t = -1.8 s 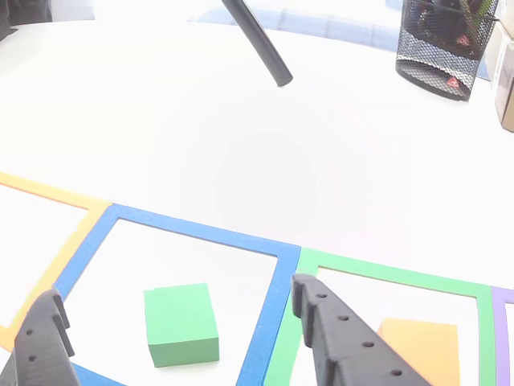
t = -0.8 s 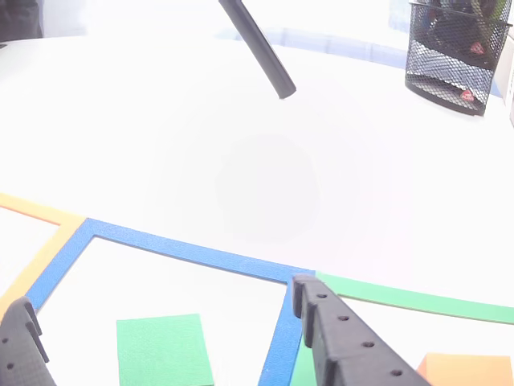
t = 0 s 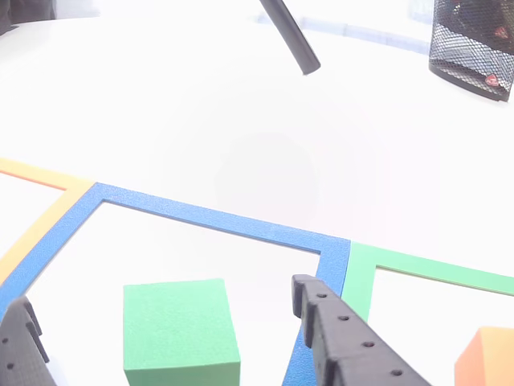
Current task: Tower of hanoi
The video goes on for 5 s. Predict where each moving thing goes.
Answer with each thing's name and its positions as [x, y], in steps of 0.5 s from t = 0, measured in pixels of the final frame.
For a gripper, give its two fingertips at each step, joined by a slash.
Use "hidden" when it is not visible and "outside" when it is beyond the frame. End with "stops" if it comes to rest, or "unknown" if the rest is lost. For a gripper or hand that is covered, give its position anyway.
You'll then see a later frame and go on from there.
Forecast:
green block: [181, 341] [200, 320] [207, 311] [226, 310] [236, 310] [240, 310] stops
small red cube: hidden hidden hidden hidden hidden hidden [512, 355] [406, 263] [416, 242] [465, 292] [487, 310]
flat purple block: hidden hidden hidden hidden hidden hidden [497, 355] [395, 263] [399, 246] [441, 303] [458, 326]
robot gripper: [22, 298]/[302, 276] [22, 298]/[302, 276] [54, 291]/[302, 276] [140, 279]/[302, 276] [165, 276]/[303, 276] [169, 276]/[304, 276] stops

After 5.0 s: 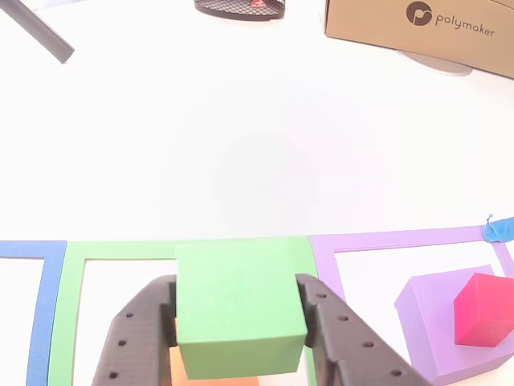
green block: [240, 310] [240, 310] [240, 310] [240, 311] [237, 326] [225, 364] [187, 268] [146, 225] [89, 252] [22, 318] hidden
small red cube: [487, 310] [503, 284] [512, 279] [512, 276] [510, 292] [473, 327] [371, 240] [302, 183] [245, 188] [230, 238] [214, 300]
flat purple block: [458, 326] [473, 307] [489, 306] [499, 304] [492, 317] [448, 342] [358, 245] [294, 187] [239, 193] [226, 250] [210, 314]
robot gripper: [169, 276]/[304, 276] [169, 276]/[304, 276] [169, 276]/[304, 276] [164, 276]/[304, 276] [147, 277]/[302, 276] [180, 277]/[302, 276] [239, 279]/[301, 276] [251, 279]/[301, 276] [219, 277]/[301, 276] [100, 281]/[301, 276] [94, 283]/[301, 276]

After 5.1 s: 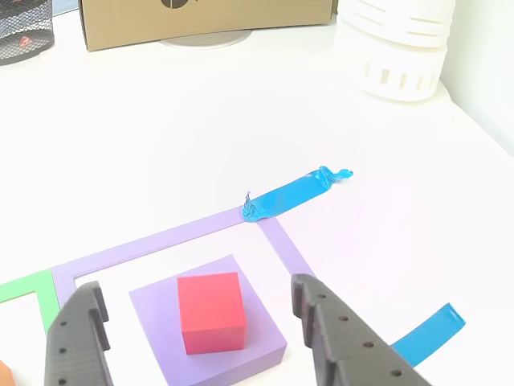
green block: hidden hidden hidden hidden hidden hidden [91, 283] [135, 232] [195, 228] [238, 285] [253, 335]
small red cube: [211, 313] [193, 282] [205, 295] [228, 297] [251, 299] [252, 298] stops
flat purple block: [207, 326] [190, 307] [202, 318] [211, 320] [221, 322] [245, 280] [270, 237] [308, 187] [364, 205] [437, 274] [474, 322]
robot gripper: [92, 283]/[301, 276] [93, 282]/[301, 276] [93, 282]/[301, 276] [146, 279]/[302, 276] [198, 276]/[302, 276] [200, 276]/[303, 276] stops

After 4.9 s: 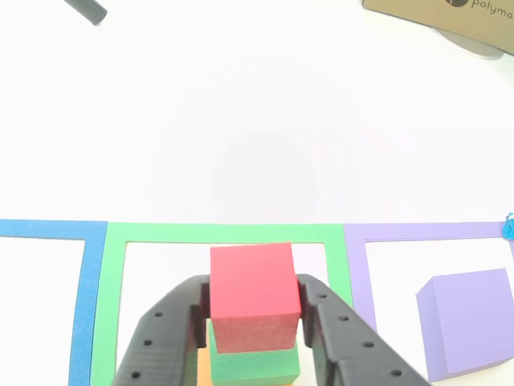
green block: [253, 338] [252, 326] [251, 324] [245, 363] [198, 364] [123, 270] [75, 224] [0, 280] hidden hidden hidden
small red cube: [255, 298] [255, 298] [253, 305] [247, 349] [197, 361] [113, 270] [63, 224] [0, 281] hidden hidden hidden
flat purple block: [471, 324] [482, 312] [485, 310] [472, 347] [405, 339] [271, 222] [195, 156] [140, 172] [93, 333] [105, 382] [131, 362]
robot gripper: [203, 276]/[304, 276] [203, 276]/[304, 276] [202, 276]/[303, 276] [160, 277]/[302, 276] [206, 278]/[301, 276] [250, 279]/[301, 276] [169, 276]/[301, 276] [64, 288]/[301, 276] [19, 300]/[301, 276] [5, 306]/[301, 276] [3, 309]/[301, 276]

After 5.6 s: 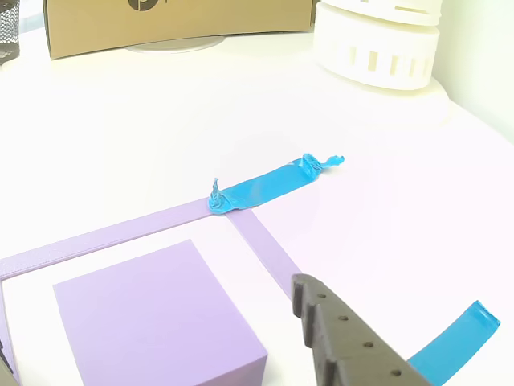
flat purple block: [161, 338] [153, 359] [159, 313] [168, 311] [183, 312] [193, 309] [203, 306] [209, 304] stops
robot gripper: [0, 314]/[301, 276] [0, 313]/[301, 276] [0, 311]/[301, 276] [20, 300]/[301, 276] [57, 289]/[301, 276] [83, 284]/[301, 276] [97, 282]/[302, 276] [105, 281]/[303, 276] stops

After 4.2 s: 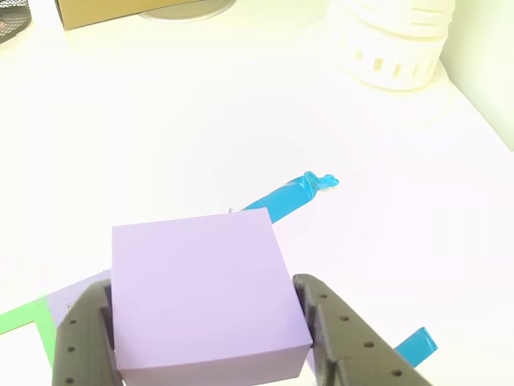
green block: hidden hidden hidden [319, 253] [386, 298] hidden hidden hidden hidden hidden [479, 350]
small red cube: hidden hidden hidden [326, 250] [399, 298] hidden hidden hidden hidden hidden [502, 335]
flat purple block: [209, 302] [209, 302] [209, 302] [209, 302] [209, 302] [209, 302] [209, 302] [209, 302] [206, 335] [182, 377] [210, 324]
robot gripper: [105, 281]/[303, 276] [105, 280]/[303, 276] [105, 280]/[303, 276] [105, 280]/[303, 276] [105, 280]/[303, 276] [105, 280]/[303, 276] [105, 280]/[303, 276] [105, 280]/[302, 276] [61, 288]/[301, 276] [101, 282]/[301, 276] [222, 279]/[301, 276]

